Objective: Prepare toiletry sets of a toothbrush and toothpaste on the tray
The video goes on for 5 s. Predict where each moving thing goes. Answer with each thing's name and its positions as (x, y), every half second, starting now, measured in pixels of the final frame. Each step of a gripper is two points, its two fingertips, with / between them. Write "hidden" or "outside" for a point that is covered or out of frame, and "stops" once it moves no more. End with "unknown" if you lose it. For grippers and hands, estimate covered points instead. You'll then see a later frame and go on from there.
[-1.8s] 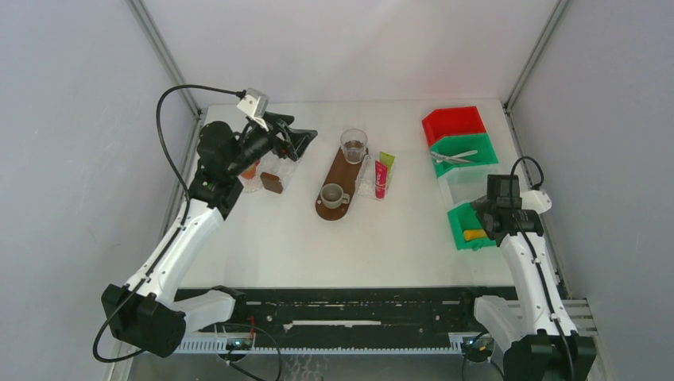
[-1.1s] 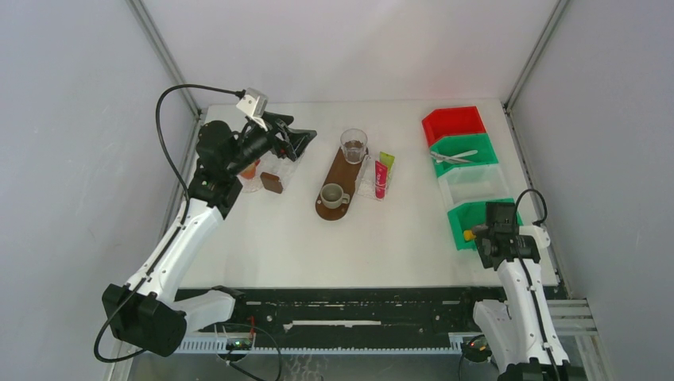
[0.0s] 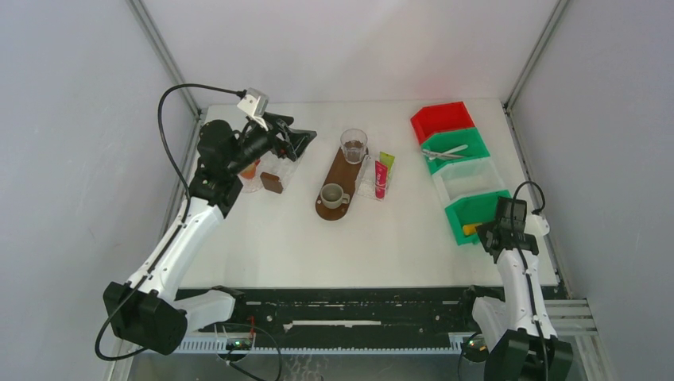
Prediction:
yellow toothpaste tube: (481, 226) (478, 220) (478, 220) (478, 220) (478, 220) (478, 220) (477, 219) (476, 217) (474, 214) (474, 201) (474, 177)
white toothbrush: (442, 156) (426, 156) stops
white toothbrush: (448, 153) (429, 151) stops
grey-white toothbrush: (443, 154) (426, 154) stops
robot's right gripper: (481, 232)/(484, 238) (479, 224)/(484, 231) (487, 198)/(499, 214) (470, 202)/(479, 216) (468, 199)/(477, 212) (464, 208)/(473, 222) (462, 211)/(471, 224) (464, 211)/(471, 223) (462, 208)/(468, 220) (463, 208)/(465, 211) (466, 187)/(470, 194)

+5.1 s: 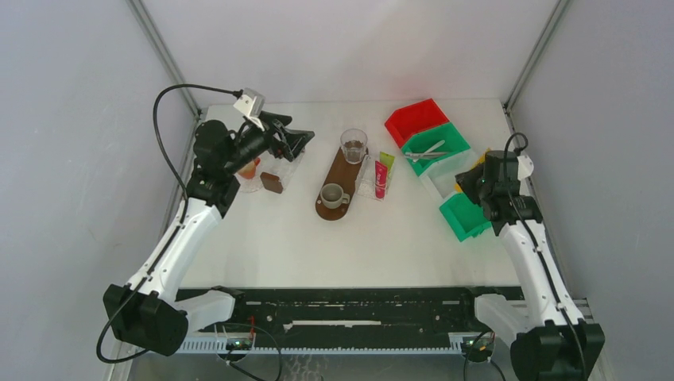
yellow toothpaste tube: (474, 170) (419, 155) (375, 190) (362, 203) (357, 206) (348, 204) (309, 180) (277, 160) (267, 152) (268, 152) (270, 157)
robot's left gripper: (292, 118)/(313, 132) (305, 129)/(319, 143) (327, 182)/(338, 196) (342, 193)/(357, 199) (357, 196)/(357, 197) (345, 193)/(345, 193) (286, 165)/(286, 165) (262, 146)/(262, 146) (261, 142)/(261, 142) (262, 142)/(262, 142) (263, 148)/(263, 148)
robot's right gripper: (459, 178)/(464, 184) (409, 173)/(415, 172) (372, 221)/(375, 215) (364, 226)/(367, 220) (363, 227)/(367, 221) (360, 233)/(372, 211) (364, 226)/(377, 206) stops

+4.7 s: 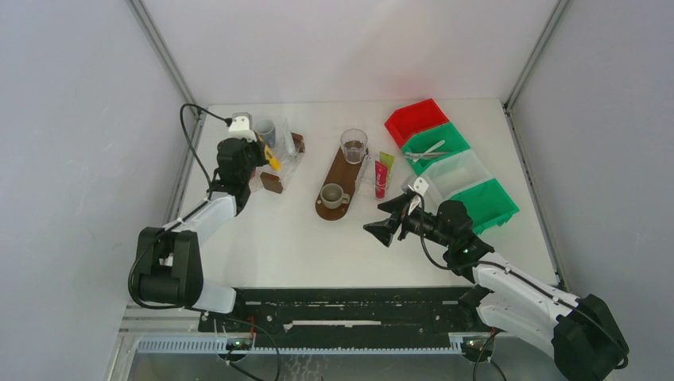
robot's left gripper: (262, 143)/(262, 143) (264, 147)/(264, 147) (266, 150)/(268, 150) (258, 147)/(272, 146) (241, 136)/(268, 132) (254, 137)/(276, 136) (291, 143)/(307, 148) (304, 107)/(323, 117) (313, 93)/(333, 109) (327, 123)/(349, 144) (330, 127)/(352, 149)
robot's right gripper: (364, 224)/(377, 206) (364, 224)/(377, 206) (365, 224)/(378, 206) (365, 224)/(378, 206) (366, 224)/(379, 205) (370, 224)/(383, 204) (384, 213)/(403, 194) (411, 176)/(433, 173) (420, 175)/(434, 177) (418, 185)/(419, 185) (422, 204)/(422, 204)

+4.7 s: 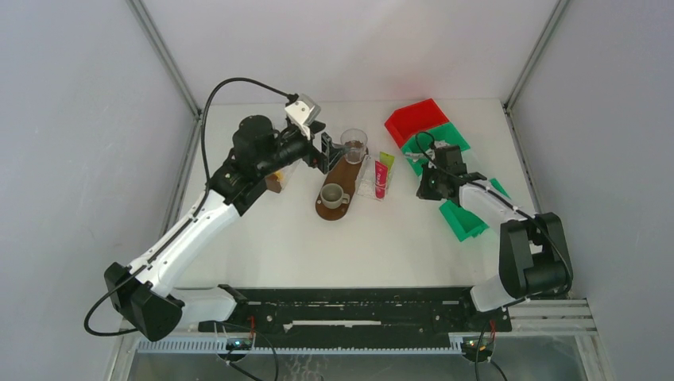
robot's right gripper: (418, 194)/(418, 194) (428, 204)/(428, 204) (444, 207)/(444, 207) (464, 205)/(464, 205) (438, 178)/(446, 181) (419, 142)/(429, 146) (418, 152)/(428, 157) (424, 152)/(431, 159) stops

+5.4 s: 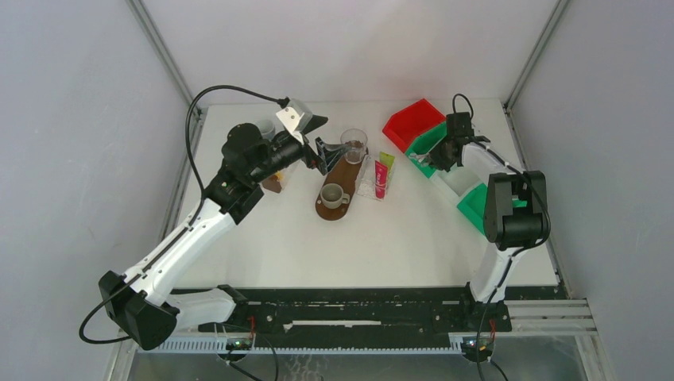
white toothbrush: (431, 157) (431, 157) (431, 156) (432, 154) (433, 152) (434, 150) (435, 149) (437, 143) (421, 151) (388, 180) (367, 205)
robot's left gripper: (329, 119)/(350, 144) (329, 119)/(350, 144) (328, 121)/(350, 145) (328, 121)/(350, 145) (328, 121)/(350, 145) (328, 121)/(350, 145) (328, 121)/(350, 145) (329, 126)/(351, 151) (337, 160)/(352, 181) (350, 207)/(358, 221) (354, 210)/(367, 215)
robot's right gripper: (429, 161)/(431, 163) (424, 157)/(429, 162) (425, 157)/(429, 162) (425, 159)/(428, 164) (426, 161)/(427, 163) (434, 156)/(435, 157) (433, 155)/(433, 156) (432, 154)/(432, 154) (419, 183)/(420, 183) (398, 217)/(398, 217) (381, 236)/(381, 235)

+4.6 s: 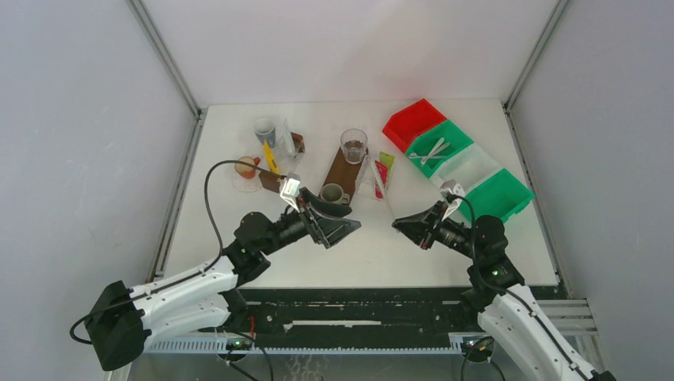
white toothbrush: (381, 186) (364, 209) (361, 214) (361, 216) (358, 220) (349, 225) (335, 217) (336, 209) (344, 203) (348, 205) (350, 206)
robot's left gripper: (351, 208)/(360, 221) (354, 209)/(367, 213) (361, 211)/(364, 211) (359, 209)/(363, 209) (360, 208)/(360, 208) (347, 211)/(347, 211) (329, 203)/(329, 203) (322, 194)/(322, 194) (333, 192)/(333, 191) stops
robot's right gripper: (393, 222)/(393, 222) (380, 237)/(380, 236) (377, 241)/(377, 241) (376, 242)/(376, 241) (375, 244)/(376, 243) (374, 248)/(382, 231) (368, 243)/(374, 232) (367, 238)/(373, 225) (360, 229)/(370, 211) (361, 217)/(367, 205) (358, 216)/(363, 207)

